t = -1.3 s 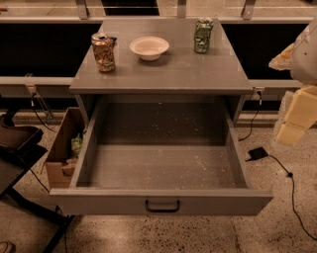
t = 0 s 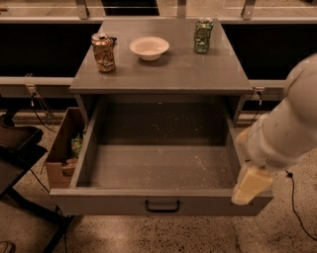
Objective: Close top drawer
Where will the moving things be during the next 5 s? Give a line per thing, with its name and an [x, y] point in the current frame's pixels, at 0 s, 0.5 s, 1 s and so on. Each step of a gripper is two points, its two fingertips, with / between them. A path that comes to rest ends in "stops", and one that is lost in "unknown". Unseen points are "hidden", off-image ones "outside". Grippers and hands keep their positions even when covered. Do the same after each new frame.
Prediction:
gray top drawer with black handle: [161, 154] [161, 154] [161, 154] [161, 154] [161, 151] [161, 144] [161, 136] [161, 129] [161, 122] [161, 116] [161, 112]
robot gripper with yellow fingers: [239, 202]/[238, 139] [229, 227]/[231, 186] [219, 251]/[223, 232] [202, 240]/[211, 220] [196, 222]/[207, 206] [198, 206]/[208, 192] [197, 184]/[206, 174] [187, 169]/[197, 161] [180, 156]/[190, 149] [176, 145]/[185, 140] [175, 137]/[183, 134]

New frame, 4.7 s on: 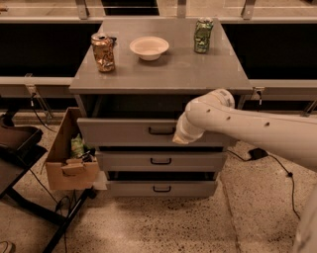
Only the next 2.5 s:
robot gripper with yellow fingers: [175, 141]/[184, 137] [175, 135]/[183, 132] [174, 137]/[182, 134] [183, 147]/[190, 140] [211, 164]/[216, 147] [230, 176]/[233, 151]

